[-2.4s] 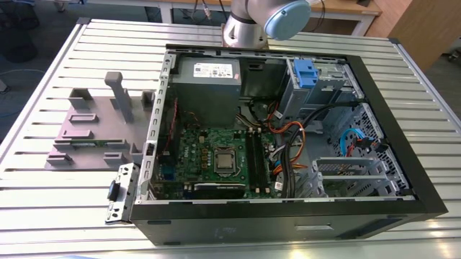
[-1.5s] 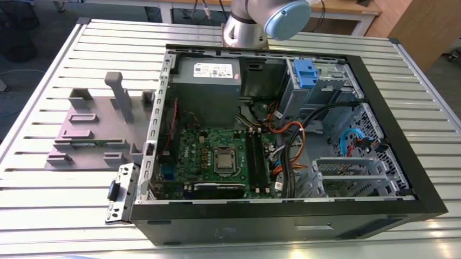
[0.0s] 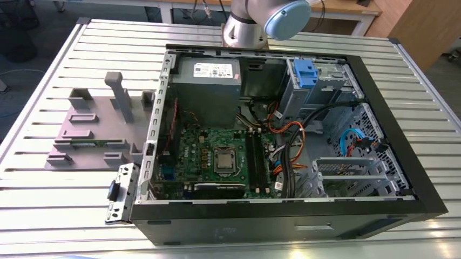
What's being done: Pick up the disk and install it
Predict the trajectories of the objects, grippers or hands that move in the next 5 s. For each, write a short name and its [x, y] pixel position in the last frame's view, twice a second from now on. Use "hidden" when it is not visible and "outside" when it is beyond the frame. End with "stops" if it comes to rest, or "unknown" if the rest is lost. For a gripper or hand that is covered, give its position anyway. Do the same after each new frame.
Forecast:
hard disk in blue caddy: [47, 1] [47, 2] [48, 3] [49, 5] [48, 8] [48, 11] [48, 15] [48, 19] stops

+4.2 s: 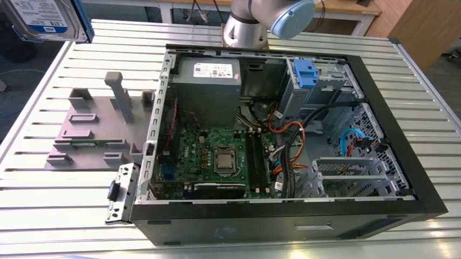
hard disk in blue caddy: [48, 19] [49, 19] [51, 20] [56, 20] [61, 20] [66, 20] [70, 20] [75, 21] [79, 21] [84, 21] [87, 21]

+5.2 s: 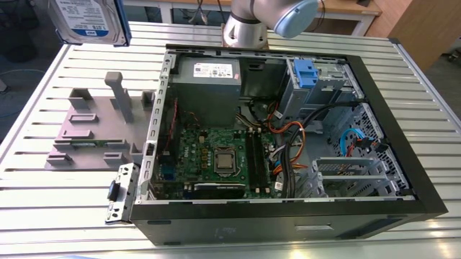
hard disk in blue caddy: [89, 22] [92, 22] [96, 22] [99, 22] [103, 22] [107, 22] [110, 22] [113, 22] [115, 22] [117, 22] [119, 22]

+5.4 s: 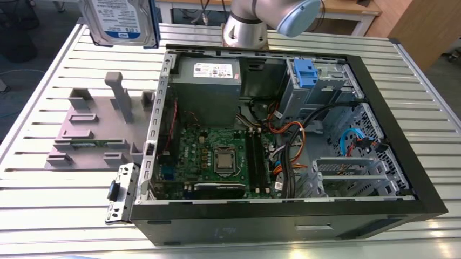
hard disk in blue caddy: [121, 22] [124, 23] [127, 23] [130, 23] [133, 23] [135, 23] [138, 23] [140, 23] [143, 23] [146, 23] [148, 23]

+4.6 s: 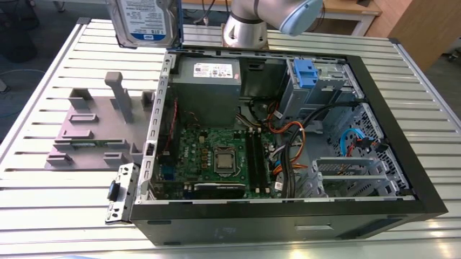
hard disk in blue caddy: [146, 23] [149, 23] [152, 24] [155, 24] [157, 24] [160, 24] [163, 24] [166, 24] [169, 24] [172, 24] [175, 24]

